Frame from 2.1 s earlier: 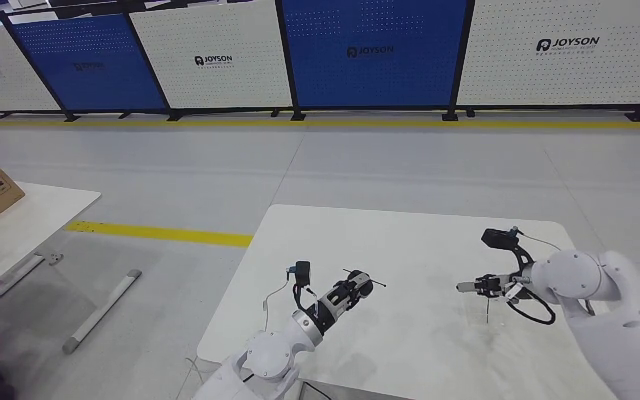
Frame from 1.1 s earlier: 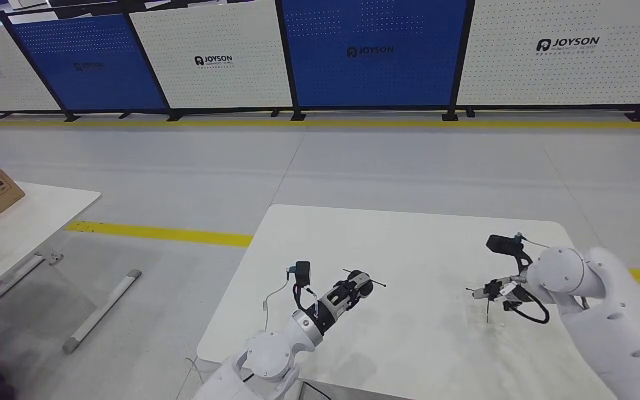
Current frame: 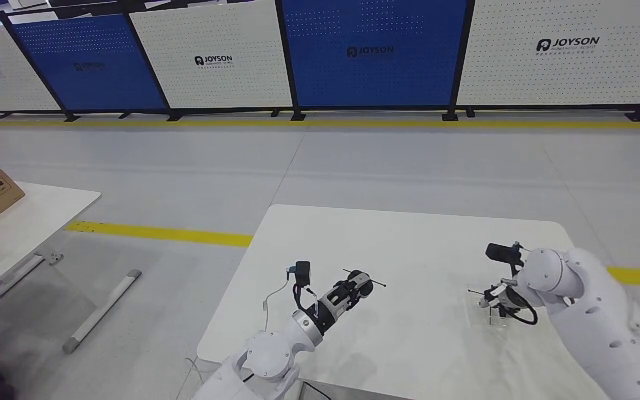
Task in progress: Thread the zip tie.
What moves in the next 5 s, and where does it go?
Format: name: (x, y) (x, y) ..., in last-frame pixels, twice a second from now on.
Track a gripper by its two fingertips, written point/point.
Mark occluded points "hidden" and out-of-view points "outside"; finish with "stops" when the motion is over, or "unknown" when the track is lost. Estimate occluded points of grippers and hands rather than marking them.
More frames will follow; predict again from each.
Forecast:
black zip tie: (491, 309) (491, 309) (491, 309) (493, 304) (497, 295) (499, 291) (501, 289) (508, 272) (513, 264) (516, 260) (512, 267)
right gripper: (480, 303)/(492, 309) (484, 304)/(492, 309) (488, 305)/(493, 308) (491, 300)/(495, 303) (495, 291)/(498, 294) (497, 288)/(500, 291) (499, 286)/(502, 289) (505, 272)/(508, 274) (510, 263)/(513, 265) (514, 258)/(516, 261) (509, 265)/(512, 268)

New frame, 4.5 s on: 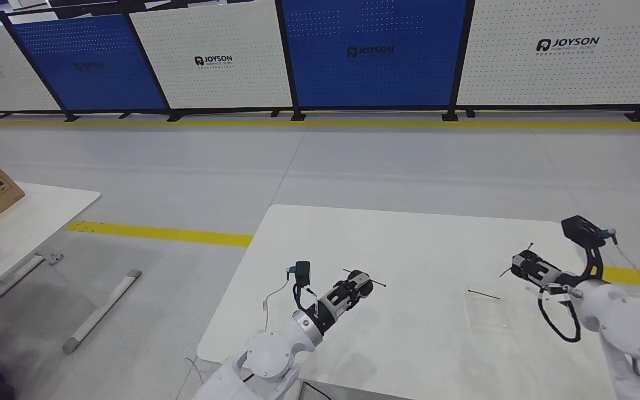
black zip tie: (365, 277) (365, 277) (368, 283) (370, 286) (370, 286) (370, 286) (370, 286) (372, 288) (376, 292) stops
black zip tie: (516, 260) (512, 267) (511, 268) (511, 272) (510, 277) (502, 284) (490, 293) (486, 295) (486, 295) (484, 298) (471, 315)
left gripper: (366, 276)/(365, 279) (366, 276)/(365, 279) (370, 282)/(368, 285) (372, 285)/(370, 288) (372, 285)/(370, 288) (372, 285)/(370, 288) (372, 285)/(370, 288) (374, 287)/(372, 290) (378, 291)/(376, 294) stops
right gripper: (514, 258)/(516, 261) (509, 265)/(512, 268) (508, 267)/(511, 269) (508, 270)/(510, 273) (507, 275)/(509, 278) (500, 281)/(502, 285) (489, 290)/(491, 294) (485, 292)/(487, 296) (485, 292)/(487, 296) (482, 294)/(484, 298) (470, 311)/(471, 315)

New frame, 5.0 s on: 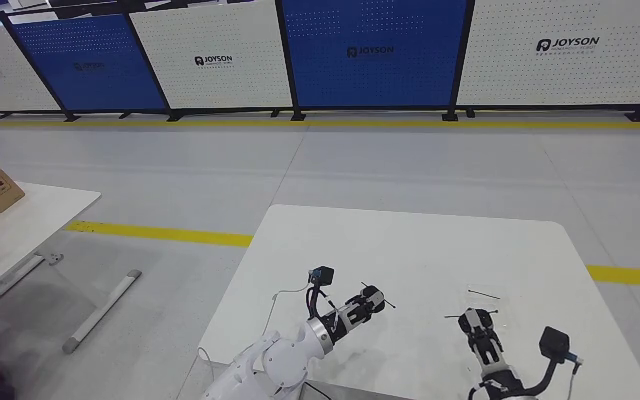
black zip tie: (471, 315) (467, 316) (459, 309) (452, 312) (446, 314) (443, 312) (433, 305) (434, 302) (428, 299) (421, 296) (421, 295)
right gripper: (470, 311)/(471, 315) (465, 312)/(467, 316) (458, 307)/(460, 310) (451, 309)/(453, 312) (445, 310)/(447, 314) (442, 308)/(444, 312) (432, 301)/(434, 305) (433, 299)/(435, 303) (427, 296)/(429, 300) (420, 293)/(422, 297) (421, 291)/(422, 295)

